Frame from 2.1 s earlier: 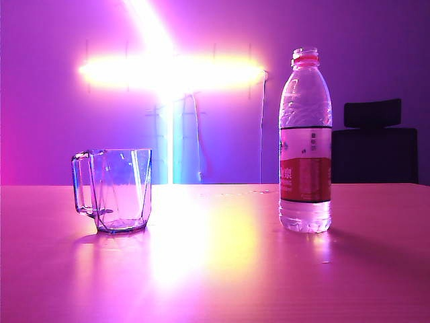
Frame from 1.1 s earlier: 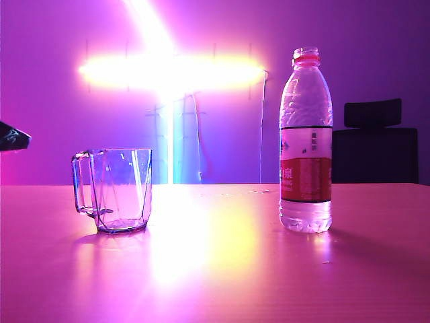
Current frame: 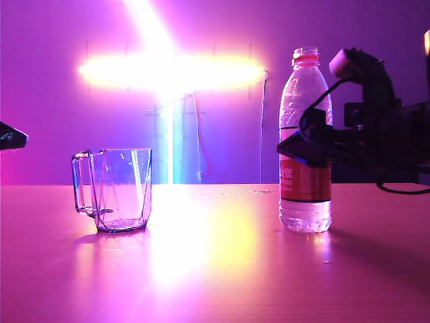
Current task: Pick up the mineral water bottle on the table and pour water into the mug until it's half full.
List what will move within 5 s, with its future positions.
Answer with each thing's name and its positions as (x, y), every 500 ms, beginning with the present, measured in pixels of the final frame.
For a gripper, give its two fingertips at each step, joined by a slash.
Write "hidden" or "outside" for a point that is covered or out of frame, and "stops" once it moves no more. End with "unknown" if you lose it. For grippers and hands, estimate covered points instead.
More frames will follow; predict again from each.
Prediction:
clear water bottle with red label: (306, 143) (308, 143) (275, 136) (218, 123) (212, 124) (209, 130) (202, 137) (209, 135) (211, 130) (212, 128) (212, 127)
robot's left gripper: (37, 154)/(37, 154) (37, 154)/(37, 154) (12, 119)/(12, 119) outside stops
robot's right gripper: (280, 150)/(322, 155) (278, 157)/(303, 161) (260, 152)/(277, 151) (209, 147)/(222, 136) (212, 153)/(218, 135) (213, 154)/(218, 135) (211, 160)/(211, 140) (219, 154)/(218, 133) (224, 148)/(221, 127) (224, 144)/(220, 123) (224, 143)/(220, 122)

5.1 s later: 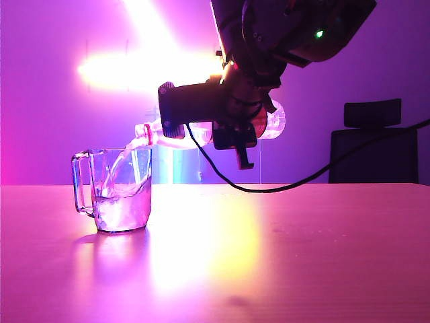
clear water bottle with red label: (212, 127) (204, 123) (221, 108) (255, 105) (296, 139) (297, 142) (302, 142) stops
robot's right gripper: (224, 143)/(220, 122) (215, 142)/(215, 121) (214, 123)/(225, 106) (243, 129)/(263, 126) (272, 152)/(293, 152) (264, 160)/(299, 161) (278, 159)/(328, 163) (310, 129)/(364, 138) (358, 82)/(375, 87) (370, 76)/(373, 77) (407, 58)/(409, 59)

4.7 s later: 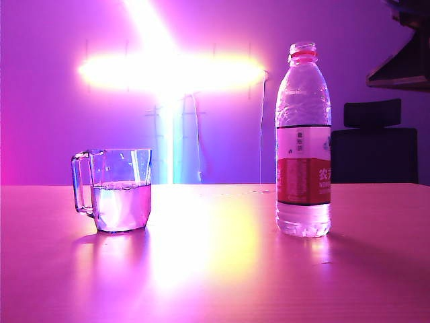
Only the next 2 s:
robot's right gripper: (370, 76)/(373, 77) outside outside outside outside

